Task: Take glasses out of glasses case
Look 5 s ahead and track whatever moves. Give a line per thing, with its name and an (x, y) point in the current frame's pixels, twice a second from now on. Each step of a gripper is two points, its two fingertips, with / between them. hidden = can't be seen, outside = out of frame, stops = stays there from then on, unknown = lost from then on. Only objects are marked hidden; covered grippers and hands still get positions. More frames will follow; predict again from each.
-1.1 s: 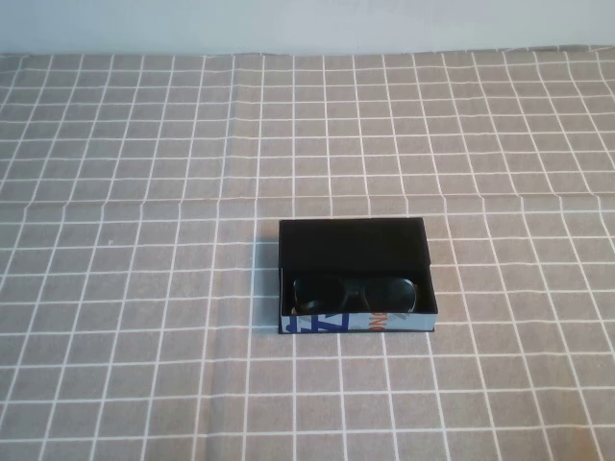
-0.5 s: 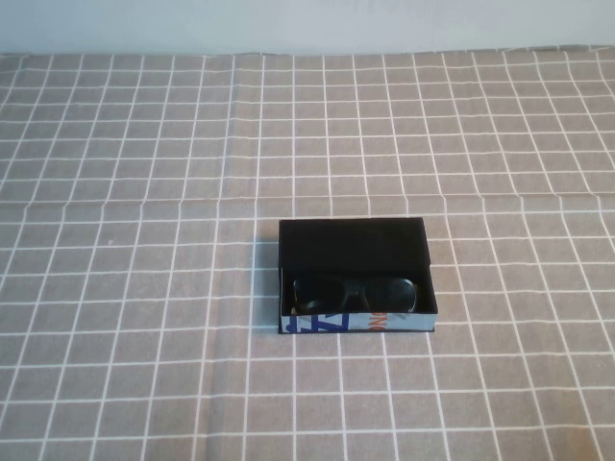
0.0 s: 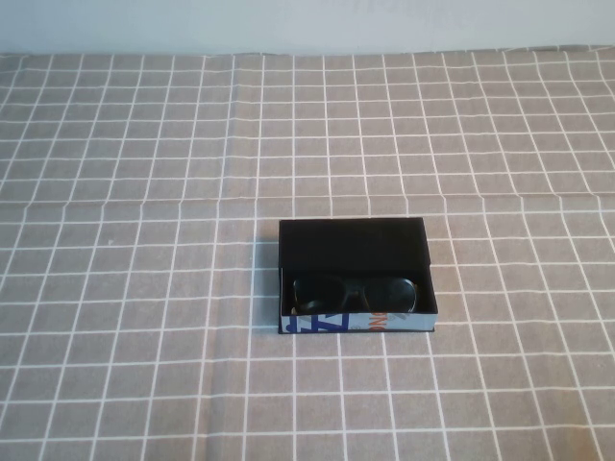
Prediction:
black-framed glasses: (355, 295) (355, 295) (355, 295) (355, 295) (355, 295) (355, 296) (356, 299) (357, 302) (357, 305) (390, 241) (492, 228)
robot's right gripper: outside outside outside outside outside (583, 183)/(583, 183) (438, 239)/(438, 239) (359, 305)/(362, 277) (355, 315)/(358, 288) (359, 266)/(360, 261) (497, 210)/(502, 210)

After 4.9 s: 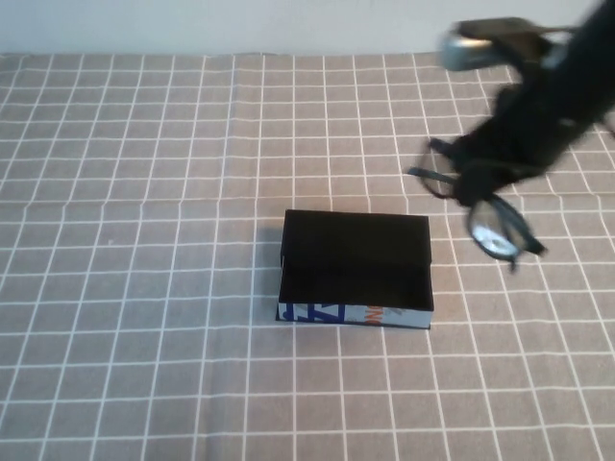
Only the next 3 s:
black-framed glasses: (476, 204) (521, 291) (513, 314) stops
robot's right gripper: (459, 200)/(465, 199) (524, 302)/(530, 303) (508, 299)/(535, 303) outside outside outside outside

